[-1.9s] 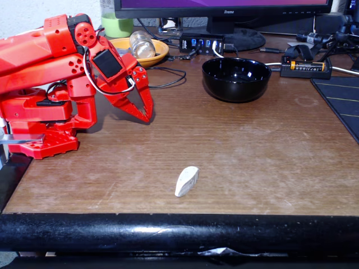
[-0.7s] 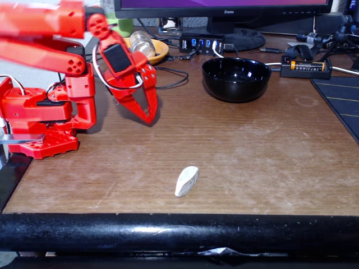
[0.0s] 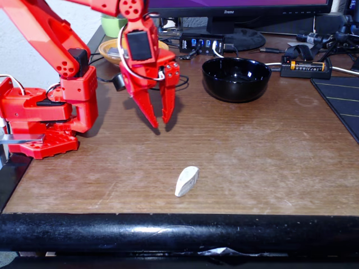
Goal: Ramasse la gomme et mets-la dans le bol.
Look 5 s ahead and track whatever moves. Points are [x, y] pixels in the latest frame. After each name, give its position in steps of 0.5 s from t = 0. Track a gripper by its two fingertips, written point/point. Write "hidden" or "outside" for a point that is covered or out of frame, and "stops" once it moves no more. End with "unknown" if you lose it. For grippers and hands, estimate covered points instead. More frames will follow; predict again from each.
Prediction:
red robot gripper: [156, 127]/[166, 123] [175, 130]/[188, 126] [186, 141]/[212, 134] [181, 151]/[216, 146] [174, 160]/[210, 155] [173, 160]/[208, 153] [183, 169]/[218, 166] [192, 170]/[225, 168] [184, 170]/[219, 169] [179, 165]/[212, 163] [171, 163]/[205, 160]

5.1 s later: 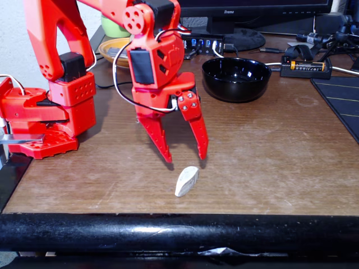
white eraser: [187, 181] [187, 181] [187, 181] [186, 181] [184, 180] [171, 175] [165, 143] [170, 94] [174, 46] [192, 49] [216, 49]
red robot gripper: [169, 163]/[203, 159] [173, 167]/[206, 164] [169, 177]/[201, 173] [168, 184]/[200, 180] [169, 186]/[196, 183] [161, 183]/[181, 181] [160, 152]/[174, 149] [166, 104]/[178, 98] [172, 55]/[182, 48] [189, 58]/[199, 50] [213, 57]/[223, 49]

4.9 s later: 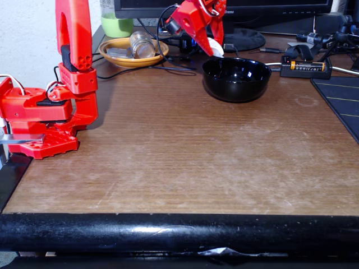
white eraser: [214, 48] [225, 53] hidden hidden hidden hidden hidden hidden hidden hidden hidden
red robot gripper: [211, 56]/[221, 48] [221, 61]/[231, 53] [232, 53]/[237, 48] [224, 59]/[227, 56] [189, 86]/[192, 83] [156, 115]/[159, 112] [149, 123]/[152, 119] [148, 130]/[150, 127] stops

